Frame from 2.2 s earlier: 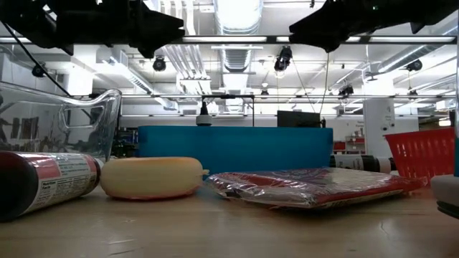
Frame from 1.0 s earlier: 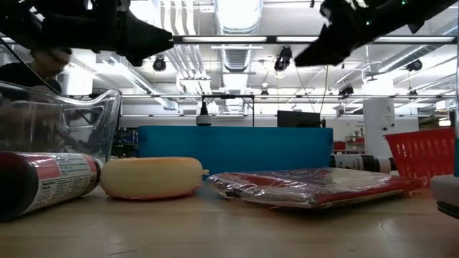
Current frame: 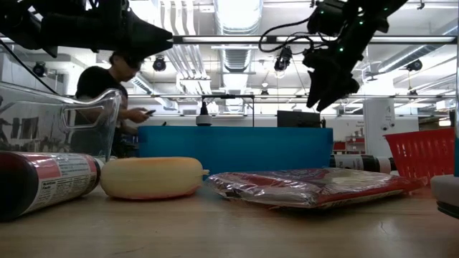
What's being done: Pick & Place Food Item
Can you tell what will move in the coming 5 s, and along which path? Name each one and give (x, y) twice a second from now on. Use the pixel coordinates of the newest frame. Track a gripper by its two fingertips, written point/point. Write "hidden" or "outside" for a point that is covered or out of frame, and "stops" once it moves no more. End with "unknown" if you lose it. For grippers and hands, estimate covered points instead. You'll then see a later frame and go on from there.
robot's right gripper: (308, 108)/(317, 111) (322, 128)/(332, 129) (327, 130)/(338, 132) (332, 142)/(345, 143) (329, 153)/(343, 154) (325, 156)/(340, 158) (325, 160)/(339, 161) (326, 161)/(339, 162) (333, 163)/(338, 163) (334, 161)/(336, 161) (316, 133)/(318, 133)

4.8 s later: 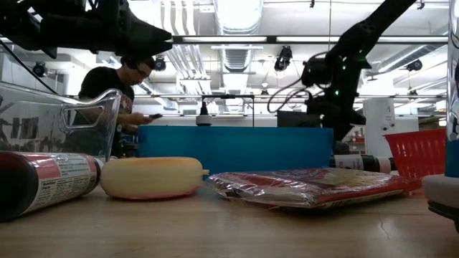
squeeze bottle with black nozzle: (335, 148) (304, 99) (279, 58) (265, 25) stops
robot's left gripper: (173, 46)/(172, 37) (173, 26)/(170, 16) (188, 14)/(185, 1) (232, 2)/outside (237, 17)/(236, 6) (256, 14)/outside (268, 11)/outside (271, 11)/outside (270, 3)/outside stops
robot's right gripper: (328, 148)/(330, 148) (298, 101)/(299, 102) (272, 49)/(273, 50) (265, 28)/(265, 30) stops

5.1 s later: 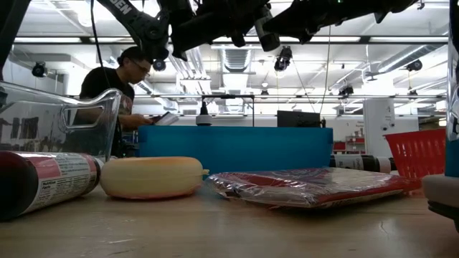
squeeze bottle with black nozzle: (265, 24) (267, 30) (264, 30) (261, 37) (253, 55) (249, 67) (245, 80) (240, 92) (247, 109) (247, 107) (251, 102)
robot's left gripper: (272, 3)/outside (272, 7)/(271, 0) (270, 9)/(269, 3) (268, 17)/(267, 12) (264, 35)/(262, 30) (253, 38)/(251, 33) (257, 64)/(255, 58) (254, 73)/(254, 69) (263, 93)/(262, 89) (270, 91)/(267, 87) (264, 78)/(256, 74)
robot's right gripper: (264, 26)/(264, 29) (266, 34)/(267, 40) (268, 38)/(269, 44) (276, 44)/(277, 49) (306, 15)/(305, 24) (326, 20)/(324, 31) (326, 23)/(323, 33) stops

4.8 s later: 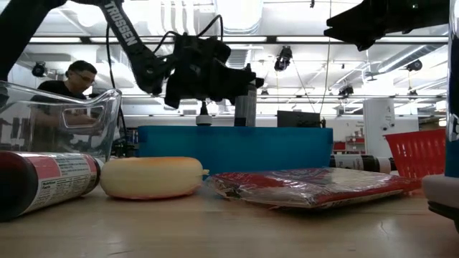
squeeze bottle with black nozzle: (245, 102) (256, 102) (264, 108) (271, 122) (269, 131) (268, 134) (267, 136) (267, 140) stops
robot's left gripper: (262, 79)/(255, 75) (275, 81)/(267, 77) (280, 85)/(271, 82) (282, 101)/(272, 99) (279, 105)/(269, 103) (279, 109)/(269, 107) (280, 115)/(270, 113) (280, 119)/(270, 117) (284, 117)/(270, 114) (283, 100)/(270, 98) (279, 88)/(267, 85)

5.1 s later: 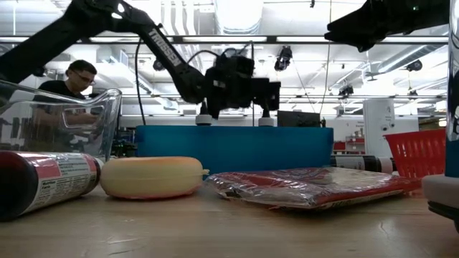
robot's left gripper: (280, 82)/(269, 79) (258, 63)/(255, 60) (203, 55)/(202, 50) (180, 64)/(179, 59) (173, 82)/(172, 78) (171, 83)/(169, 80) (172, 83)/(170, 80) (172, 80)/(170, 75) stops
robot's right gripper: (327, 29)/(324, 37) (327, 34)/(324, 42) (325, 38)/(323, 46) (321, 48)/(319, 55) (318, 58)/(316, 65) (332, 93)/(328, 96) (333, 98)/(332, 102) (334, 92)/(338, 99) (335, 92)/(342, 98) (327, 87)/(333, 91) (320, 94)/(327, 96)

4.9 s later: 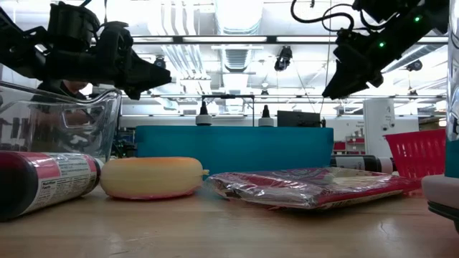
robot's right gripper: (323, 96)/(330, 98) (320, 93)/(327, 96) (319, 94)/(326, 97) (320, 98)/(328, 101) (318, 97)/(328, 101) (368, 112)/(381, 111) (383, 128)/(390, 129) (379, 129)/(393, 130) (398, 144)/(420, 143) (403, 158)/(424, 154) (390, 159)/(411, 157)

